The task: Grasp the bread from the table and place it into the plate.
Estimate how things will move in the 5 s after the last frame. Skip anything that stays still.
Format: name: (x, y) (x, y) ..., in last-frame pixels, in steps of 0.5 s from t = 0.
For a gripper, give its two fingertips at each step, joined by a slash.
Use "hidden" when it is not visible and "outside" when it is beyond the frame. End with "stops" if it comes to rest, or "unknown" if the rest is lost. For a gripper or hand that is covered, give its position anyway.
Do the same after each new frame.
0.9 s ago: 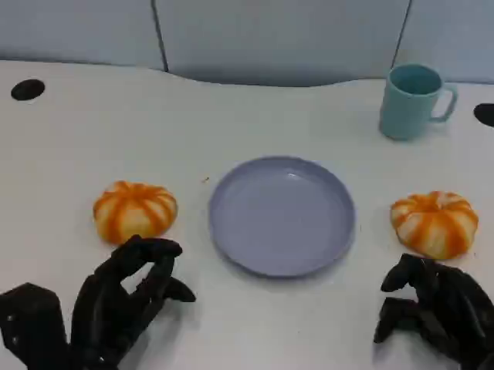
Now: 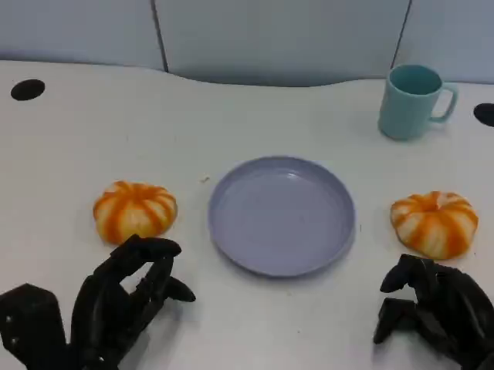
round orange-striped bread: (135, 212) (135, 212) (135, 212) (135, 212) (135, 212) (135, 212) (135, 212) (135, 212) (136, 214) (137, 220) (137, 166)
left gripper: (194, 298)/(180, 250) (189, 296)/(177, 248) (177, 267)/(181, 203) (151, 265)/(168, 167) (133, 263)/(160, 178) (133, 255)/(159, 183) (133, 247)/(158, 189) (134, 242)/(158, 194) (139, 244)/(159, 198) (146, 246)/(157, 207) (151, 201)/(149, 160)
right gripper: (375, 342)/(381, 290) (374, 342)/(381, 290) (369, 338)/(376, 287) (364, 336)/(371, 285) (362, 338)/(370, 288) (363, 341)/(371, 291) (364, 345)/(372, 294) (367, 350)/(375, 298) (377, 364)/(384, 310) (380, 365)/(387, 312) (363, 347)/(370, 296)

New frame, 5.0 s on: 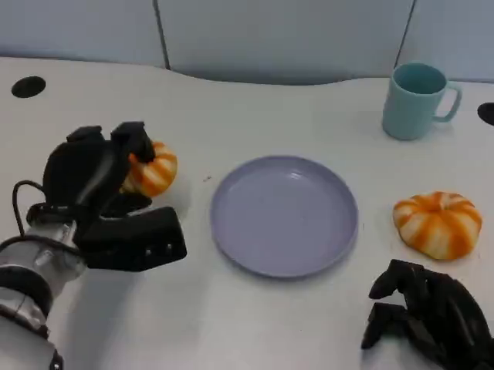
round orange-striped bread: (137, 166) (215, 157) (238, 181) (260, 205) (274, 222) (276, 226) stops
left gripper: (151, 201)/(149, 160) (218, 191)/(231, 150) (232, 210)/(257, 174) (246, 229)/(282, 199) (253, 239)/(299, 199) (245, 226)/(299, 165) (232, 208)/(275, 156) (220, 209)/(229, 179) (200, 253)/(187, 212) (188, 283)/(163, 236) (188, 292)/(166, 246)
right gripper: (363, 347)/(370, 296) (360, 345)/(367, 294) (362, 348)/(370, 296) (365, 351)/(373, 299) (367, 353)/(374, 301) (367, 353)/(374, 301) (366, 351)/(374, 300) (366, 349)/(373, 298) (366, 350)/(373, 298) (367, 348)/(375, 297) (371, 345)/(380, 294)

